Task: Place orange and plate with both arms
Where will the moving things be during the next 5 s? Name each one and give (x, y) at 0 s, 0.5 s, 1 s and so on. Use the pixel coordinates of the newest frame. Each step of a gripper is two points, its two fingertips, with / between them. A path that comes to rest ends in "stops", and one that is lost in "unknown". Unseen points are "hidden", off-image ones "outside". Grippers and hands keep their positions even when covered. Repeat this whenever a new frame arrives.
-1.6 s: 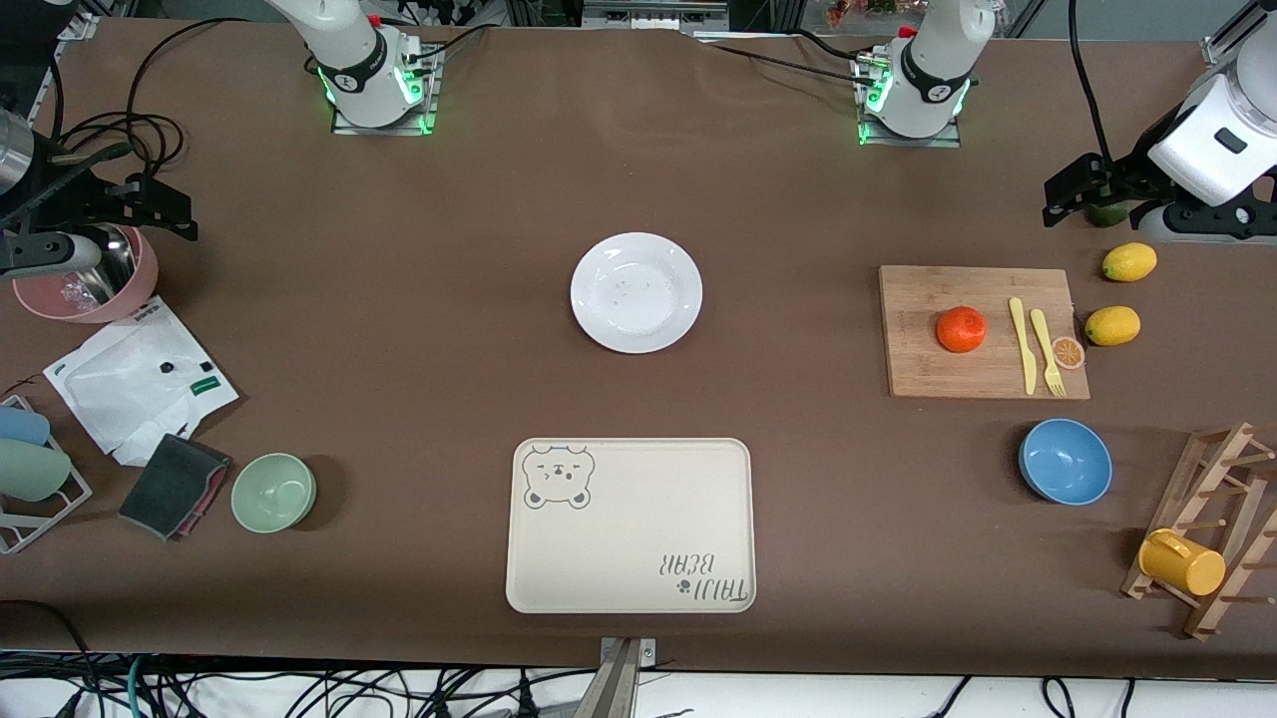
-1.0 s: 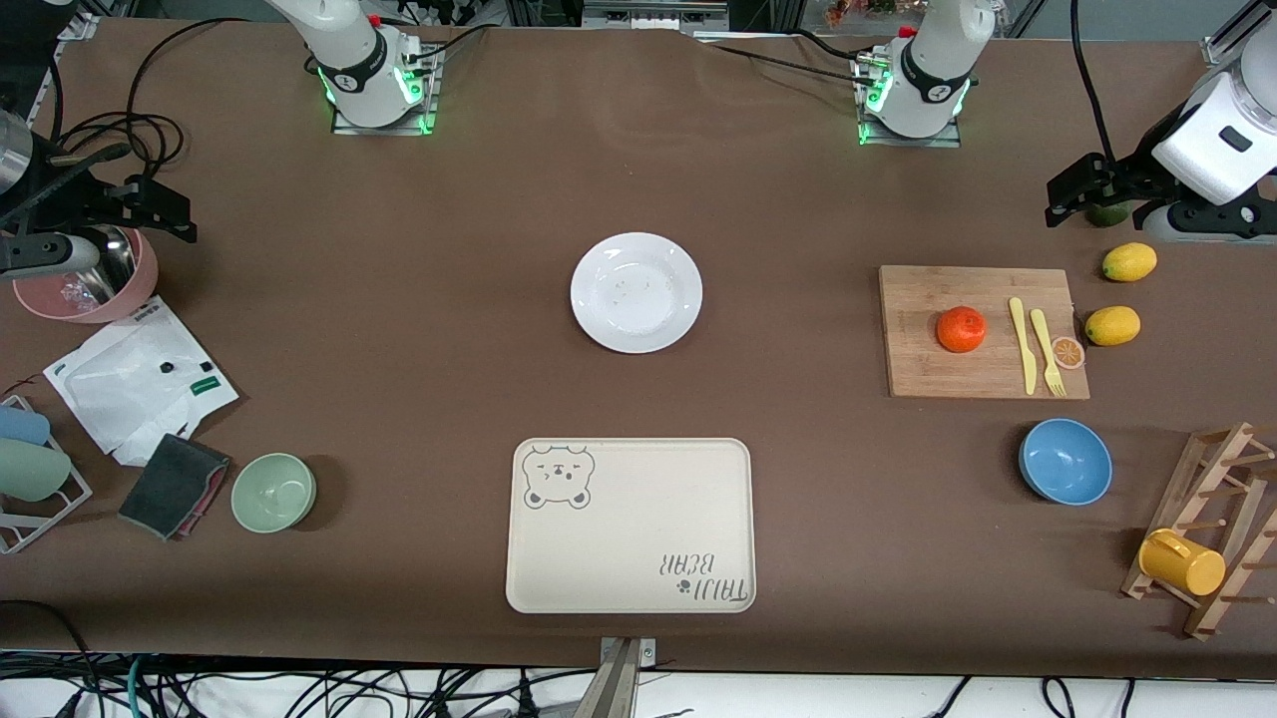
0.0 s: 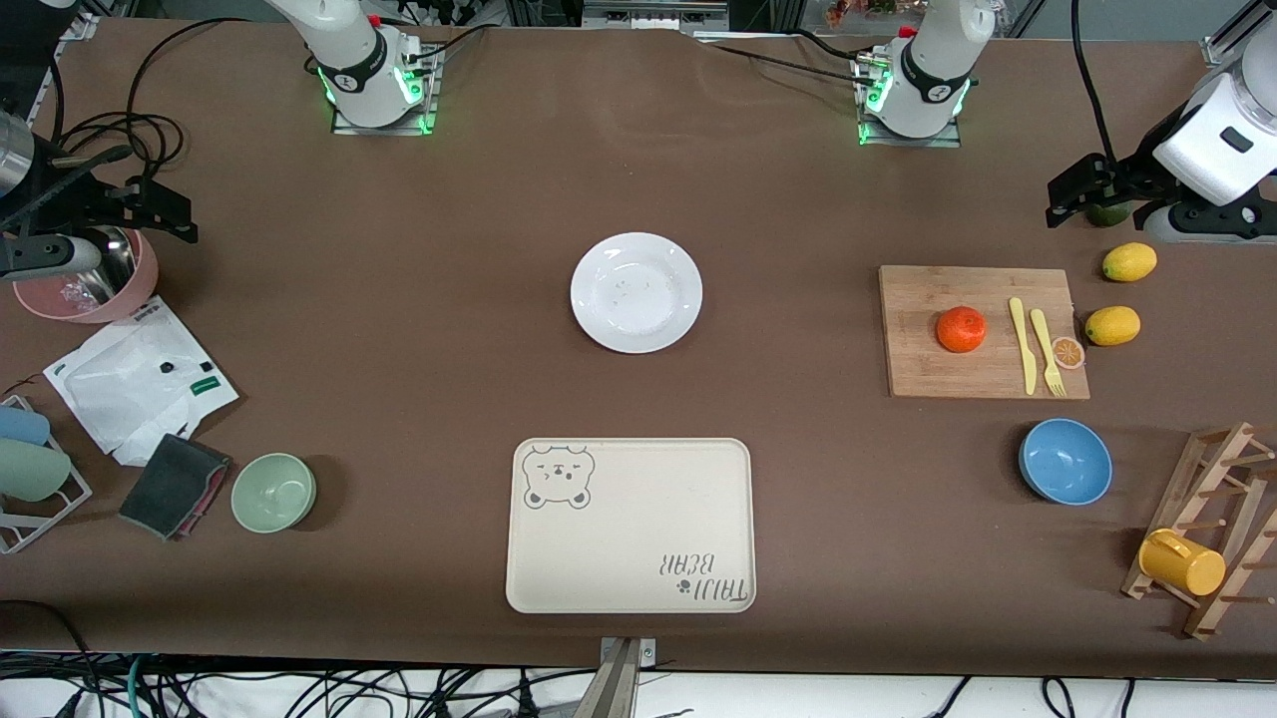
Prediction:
orange: (960, 329) (960, 329) (960, 329) (960, 329) (960, 329) (960, 329) (960, 329) (960, 329) (961, 330) (965, 334) (926, 324)
robot's left gripper: (1052, 219)/(1133, 221) (1052, 219)/(1133, 221) (1051, 233)/(1132, 234) (1024, 293)/(1097, 295) (985, 327)/(1047, 332) (957, 329)/(1012, 334) (940, 327)/(992, 333) (934, 327)/(984, 336) (936, 328)/(978, 336) (939, 335)/(983, 345) (928, 321)/(978, 333)

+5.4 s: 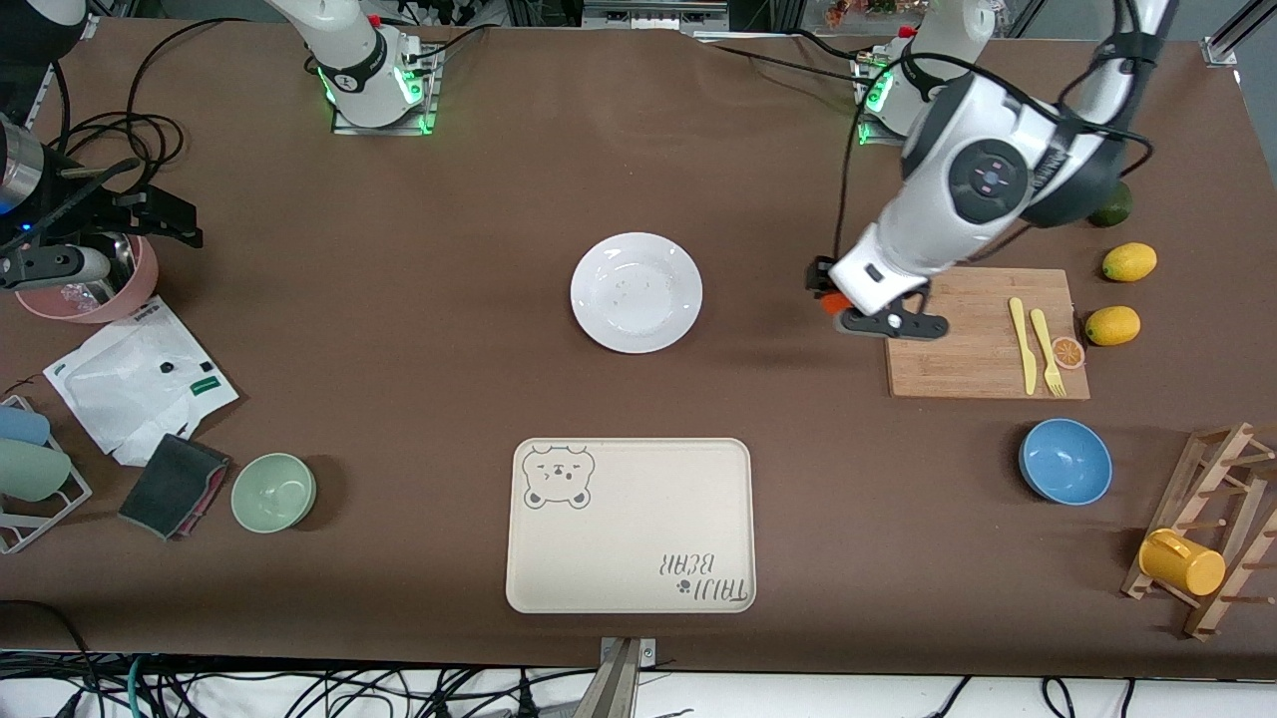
orange: (842, 297) (730, 267) hidden hidden hidden hidden (636, 293) stops
robot's left gripper: (821, 293)/(872, 298) (703, 263)/(751, 261) (644, 270)/(687, 262) (617, 292)/(656, 283) (613, 300)/(660, 287) (617, 309)/(668, 297) (689, 318)/(750, 314) (810, 332)/(880, 337) (891, 307)/(966, 318) (987, 269)/(1064, 273) (1032, 269)/(1108, 267)
robot's right gripper: (116, 249)/(196, 240) (117, 249)/(196, 240) (117, 249)/(196, 240) (120, 250)/(199, 240) (147, 252)/(221, 240) (183, 253)/(251, 237) (226, 261)/(287, 244) (326, 310)/(374, 296) (394, 314)/(429, 294) (452, 302)/(479, 279) (502, 296)/(526, 273)

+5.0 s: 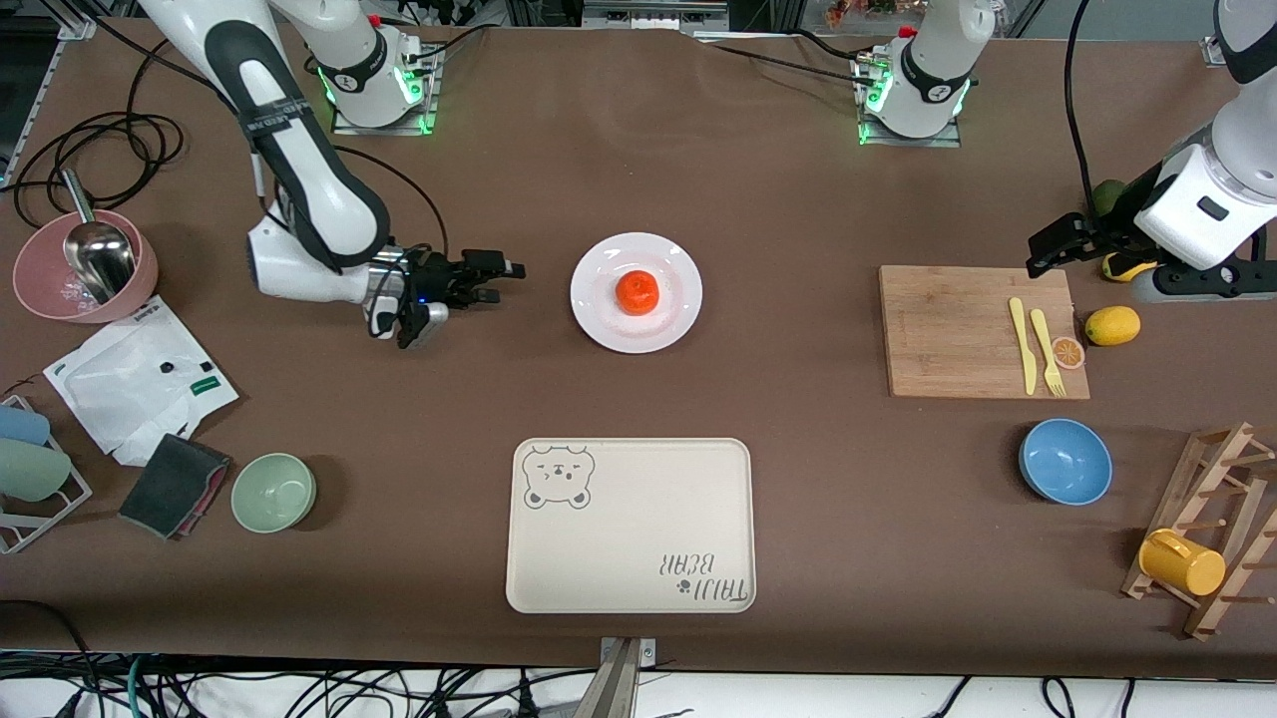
orange: (636, 293) (636, 293) (636, 293) (636, 293) (636, 293) (637, 293) (641, 292) (645, 290) (648, 294) (647, 353) (646, 413)
white plate: (636, 293) (636, 293) (636, 293) (636, 293) (636, 293) (637, 293) (639, 294) (641, 295) (642, 299) (640, 358) (638, 416)
robot's right gripper: (499, 296)/(524, 273) (533, 296)/(558, 275) (553, 295)/(577, 277) (559, 294)/(579, 280) (572, 290)/(587, 279) (576, 289)/(588, 280) (578, 288)/(587, 281) (584, 285)/(585, 284) (587, 291)/(588, 291) (591, 320)/(593, 320) (583, 375)/(584, 375)

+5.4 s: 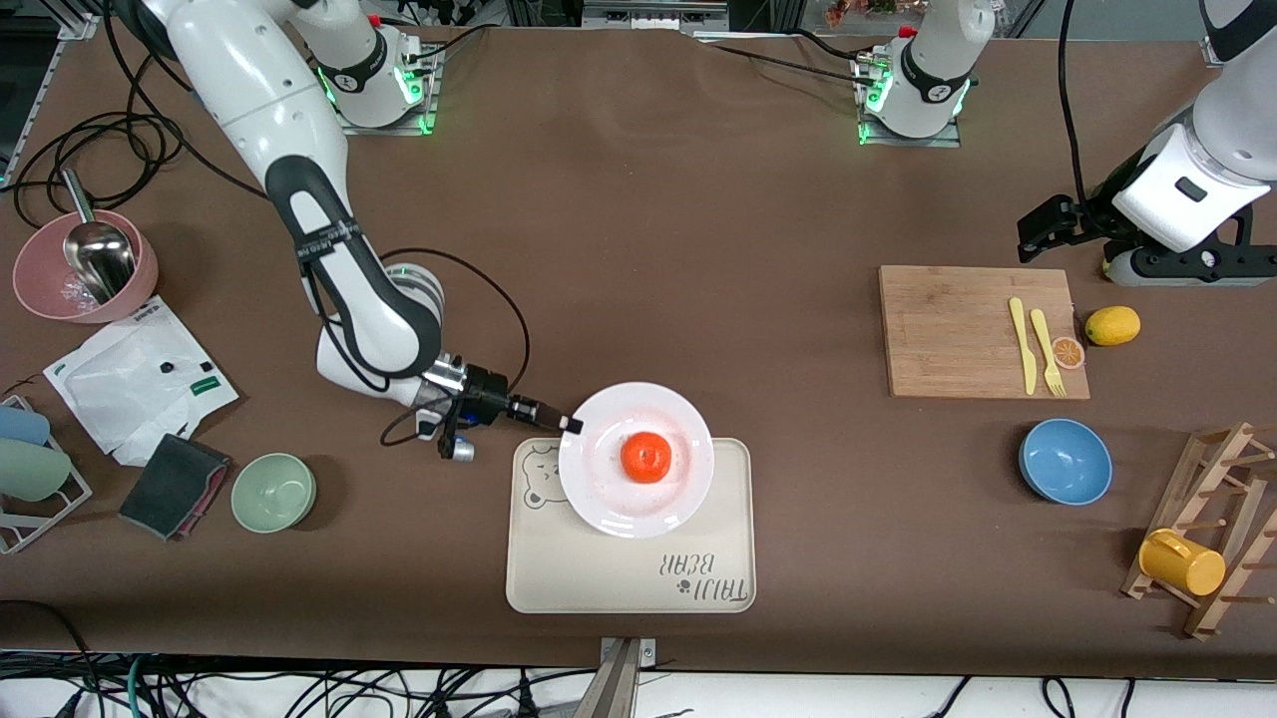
orange: (645, 457) (648, 478) (652, 500) stops
white plate: (636, 459) (638, 479) (641, 500) stops
robot's right gripper: (580, 428)/(580, 428) (583, 471)/(583, 472) (588, 470)/(590, 470) (582, 472)/(592, 474) (571, 452)/(583, 454) (542, 406)/(556, 406) (485, 341)/(504, 336) (377, 312)/(400, 301) (252, 278)/(288, 260) (166, 232)/(239, 215) (148, 230)/(230, 220)

